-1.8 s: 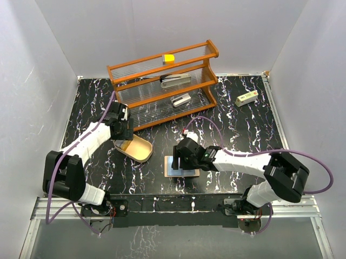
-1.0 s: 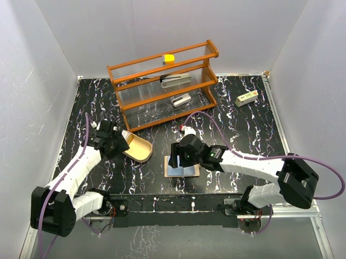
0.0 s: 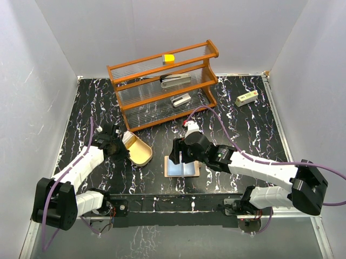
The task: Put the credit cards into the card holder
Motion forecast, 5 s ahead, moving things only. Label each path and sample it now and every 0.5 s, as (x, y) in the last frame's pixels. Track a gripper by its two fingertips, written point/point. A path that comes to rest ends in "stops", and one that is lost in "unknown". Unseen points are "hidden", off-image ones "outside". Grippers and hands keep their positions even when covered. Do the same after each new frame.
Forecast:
tan oval tray: (137, 149) (146, 155) (152, 159) stops
robot's left gripper: (127, 157)/(129, 156) (135, 161)/(137, 160) (140, 159)/(143, 158) (134, 157)/(141, 154) (133, 158)/(138, 154) (136, 161)/(141, 157) (137, 162)/(141, 158) (140, 160)/(141, 159) stops
robot's right gripper: (170, 157)/(181, 154) (161, 152)/(172, 144) (154, 154)/(158, 140) (150, 160)/(151, 146) (151, 167)/(149, 151) (153, 176)/(149, 157) (150, 172)/(147, 153) (149, 167)/(147, 150) (149, 163)/(148, 147) (148, 155)/(147, 144) (147, 155)/(146, 141)

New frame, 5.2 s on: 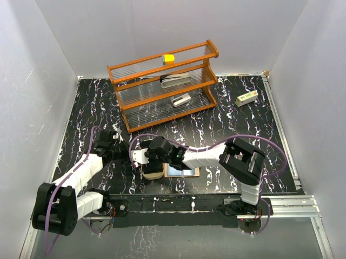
robot's right gripper: (148, 161)/(146, 145) (149, 171)/(145, 151) (147, 169)/(143, 149) (150, 159)/(149, 145) (148, 154)/(148, 141) (147, 154)/(150, 137) (149, 158)/(151, 140) (148, 159)/(148, 142) (148, 158)/(147, 146) (148, 159)/(147, 149) (149, 156)/(149, 151)

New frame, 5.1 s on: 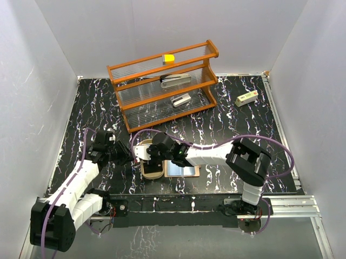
tan oval tray: (152, 159) (152, 159) (152, 159) (152, 159) (152, 159) (145, 160) stops
black credit card: hidden hidden (168, 146) (183, 154) (188, 162) (188, 165) (188, 166) (188, 166) (187, 166) stops
black credit card: (152, 167) (152, 167) (152, 167) (152, 167) (152, 167) (144, 167) stops
robot's left gripper: (133, 159)/(136, 156) (130, 155)/(135, 151) (139, 152)/(143, 150) (161, 158)/(164, 157) (167, 163)/(170, 162) (159, 163)/(163, 162) (159, 164)/(163, 163) (163, 166)/(165, 165) stops
robot's right gripper: (149, 154)/(149, 150) (150, 144)/(150, 143) (166, 143)/(167, 142) (185, 152)/(186, 152) (187, 158)/(188, 158) (187, 161)/(189, 161) (187, 162)/(189, 162) (187, 162)/(189, 162) (187, 162)/(188, 162) stops

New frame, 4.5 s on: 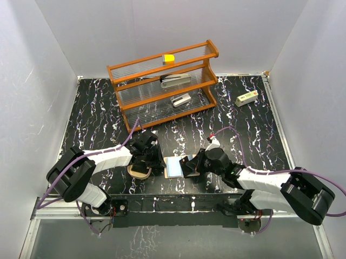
open card holder with blue sleeves: (182, 166) (182, 166) (182, 166) (182, 166) (183, 166) (183, 166) (184, 166) (186, 166) stops
robot's left gripper: (164, 166)/(166, 166) (164, 166)/(166, 165) (165, 166)/(166, 166) (165, 166)/(167, 166) (165, 167)/(167, 166) (166, 167)/(167, 166) (167, 168)/(169, 167) (169, 167)/(171, 167) stops
robot's right gripper: (187, 163)/(188, 163) (185, 163)/(186, 164) (185, 162)/(186, 162) (184, 161)/(185, 161) (186, 163)/(188, 163) (186, 163)/(188, 163) (185, 163)/(188, 164) (181, 160)/(190, 159) (180, 161)/(187, 159) (182, 163)/(191, 163) (182, 164)/(187, 164)

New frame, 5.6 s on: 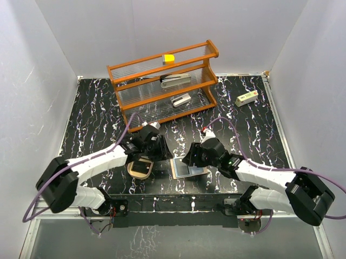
white credit card: hidden (145, 151) (145, 151) hidden hidden hidden (146, 148) (147, 148) (147, 148) (148, 147) (158, 141)
robot's left gripper: (166, 158)/(172, 157) (136, 149)/(144, 145) (121, 157)/(129, 151) (123, 159)/(130, 153) (124, 158)/(131, 153) (125, 158)/(131, 153) (126, 158)/(132, 152) (125, 154)/(131, 148) (125, 152)/(132, 146) (132, 143)/(139, 137) (144, 139)/(147, 135)
robot's right gripper: (183, 160)/(191, 160) (170, 144)/(180, 142) (150, 148)/(161, 140) (139, 158)/(147, 146) (140, 156)/(144, 146) (140, 156)/(143, 148) (139, 157)/(141, 152) (140, 155)/(141, 153) (143, 150)/(143, 149) (153, 140)/(155, 139) (161, 138)/(162, 138)

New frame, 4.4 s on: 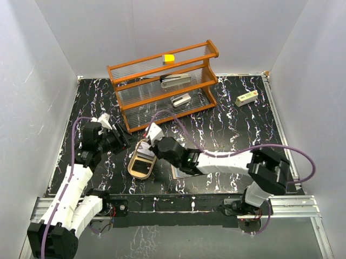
open card holder with blue sleeves: (189, 166) (189, 166) (189, 166) (189, 166) (189, 166) (189, 166) (189, 166) (186, 167) (182, 168) stops
black credit card: (182, 167) (182, 167) (182, 167) (182, 167) (182, 167) (182, 167) (182, 167) (179, 168) (175, 169) stops
white credit card: (146, 148) (159, 141) (155, 140) (153, 140) (153, 143) (152, 146) (153, 148) (162, 154) (171, 161) (176, 165) (179, 164)
robot's left gripper: (130, 144)/(138, 139) (143, 140)/(146, 135) (147, 139)/(147, 136) (148, 140)/(147, 138) (148, 141)/(148, 140) (147, 145)/(147, 144) (146, 146)/(146, 145) (159, 153)/(159, 153) (169, 160)/(169, 160) (173, 161)/(174, 160) (176, 159)/(177, 159)
robot's right gripper: (151, 143)/(152, 142) (160, 138)/(161, 138) (159, 136)/(160, 136) (156, 137)/(157, 137) (157, 139)/(160, 139) (172, 143)/(182, 142) (193, 152)/(202, 150) (196, 159)/(201, 159) (191, 164)/(196, 164) (194, 166)/(198, 166) (194, 166)/(197, 166)

